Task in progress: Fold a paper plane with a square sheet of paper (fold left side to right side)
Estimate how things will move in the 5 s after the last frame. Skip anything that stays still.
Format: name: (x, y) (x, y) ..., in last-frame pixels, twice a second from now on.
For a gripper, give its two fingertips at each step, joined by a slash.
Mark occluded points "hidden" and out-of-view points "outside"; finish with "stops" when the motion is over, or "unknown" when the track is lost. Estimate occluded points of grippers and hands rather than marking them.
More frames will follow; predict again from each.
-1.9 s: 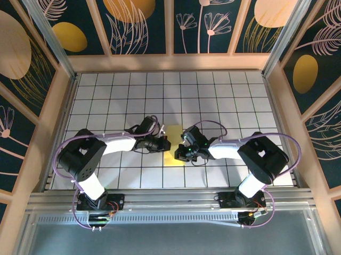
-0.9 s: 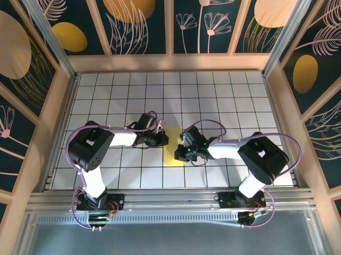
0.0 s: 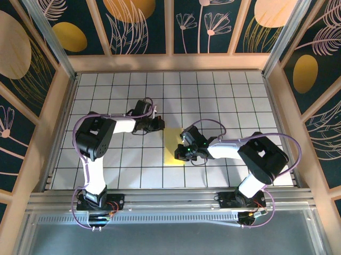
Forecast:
robot's left gripper: (164, 126)/(164, 126) (159, 123)/(159, 123) (168, 141)/(168, 141) (168, 145)/(168, 145) (168, 145)/(168, 145) (168, 145)/(168, 145) (168, 145)/(168, 145) (168, 145)/(168, 145) (166, 143)/(169, 142) (166, 145)/(174, 147) (178, 155)/(187, 164)
robot's right gripper: (176, 157)/(177, 157) (176, 157)/(176, 157) (177, 157)/(177, 157) (177, 157)/(177, 157) (184, 150)/(188, 152) (184, 161)/(188, 162) (181, 155)/(184, 157) (180, 147)/(183, 149) (182, 145)/(183, 145) stops

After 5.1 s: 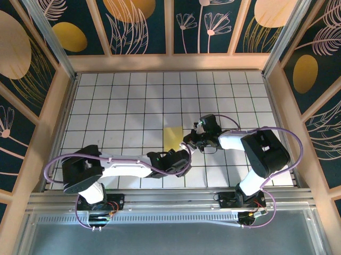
robot's left gripper: (177, 155)/(187, 164) (176, 154)/(180, 158) (179, 150)/(179, 150) (176, 150)/(176, 150) (175, 152)/(175, 152) (172, 150)/(172, 150) (163, 148)/(163, 148) (161, 145)/(161, 145) (161, 145)/(161, 145) stops
robot's right gripper: (182, 144)/(182, 144) (182, 143)/(182, 143) (183, 132)/(186, 134) (191, 150)/(192, 150) (180, 156)/(180, 156) stops

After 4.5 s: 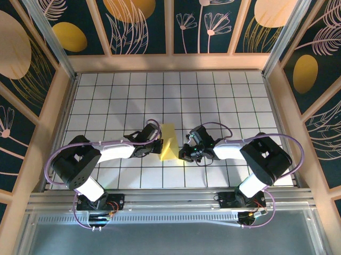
robot's left gripper: (159, 145)/(159, 145) (158, 145)/(158, 145) (158, 145)/(158, 145) (159, 144)/(159, 144) (159, 145)/(159, 145) (159, 145)/(159, 145) (160, 145)/(160, 145) (160, 144)/(160, 144) (160, 144)/(160, 144) (160, 143)/(161, 143) (159, 137)/(164, 137)
robot's right gripper: (179, 158)/(179, 158) (179, 158)/(179, 158) (179, 158)/(179, 158) (179, 158)/(179, 158) (179, 158)/(179, 158) (178, 158)/(179, 158) (172, 147)/(172, 147) (166, 146)/(166, 146) stops

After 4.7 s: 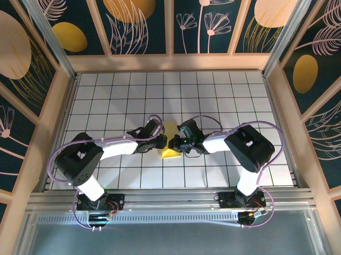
robot's left gripper: (158, 140)/(164, 140) (163, 148)/(165, 148) (166, 155)/(167, 155) (166, 153)/(166, 153) stops
robot's right gripper: (169, 147)/(169, 147) (169, 147)/(169, 147) (169, 147)/(169, 147) (169, 147)/(169, 147) (169, 147)/(169, 147) (169, 147)/(169, 147) (168, 147)/(168, 147) (166, 147)/(166, 147) (167, 148)/(167, 148) (171, 144)/(171, 144) (179, 137)/(179, 137)

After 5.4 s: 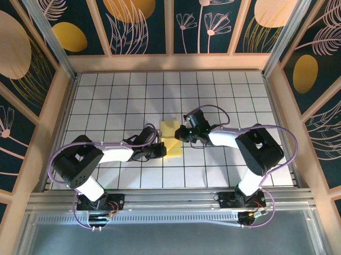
robot's left gripper: (165, 152)/(165, 152) (165, 152)/(165, 152) (171, 147)/(171, 147) (171, 149)/(171, 149) (170, 150)/(170, 150) (167, 153)/(167, 153) (165, 155)/(165, 155) (161, 157)/(161, 157) (150, 150)/(157, 147) (161, 140)/(166, 139) (164, 139)/(164, 139)
robot's right gripper: (176, 136)/(176, 136) (173, 141)/(173, 141) (173, 141)/(174, 141) (173, 141)/(173, 142) (173, 142)/(173, 142) (173, 142)/(173, 142) (173, 142)/(173, 142) (173, 142)/(173, 142) (175, 127)/(183, 129) (184, 134)/(193, 138) (180, 138)/(187, 140)

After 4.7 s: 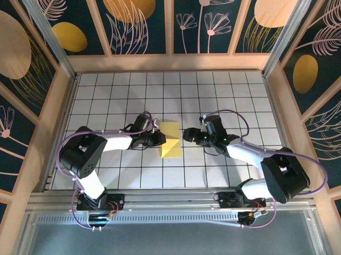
yellow paper sheet: (170, 140) (168, 140) (168, 140) (169, 139) (181, 107) (177, 109) (174, 109) (173, 110) (168, 120) (163, 132) (167, 137)
robot's left gripper: (164, 141)/(165, 140) (163, 138)/(163, 138) (162, 139)/(162, 139) (157, 142)/(161, 139) (144, 123)/(154, 118) (162, 120)/(166, 117) (168, 117)/(168, 117) (167, 114)/(167, 114) (167, 130)/(167, 130) (159, 139)/(159, 139) (171, 148)/(171, 148)
robot's right gripper: (184, 135)/(193, 138) (174, 138)/(180, 141) (169, 138)/(174, 140) (171, 138)/(171, 138) (185, 110)/(185, 110) (181, 110)/(181, 110) (178, 110)/(178, 110) (185, 110)/(189, 111) (209, 119)/(225, 124) (216, 126)/(233, 132) (216, 127)/(232, 133)

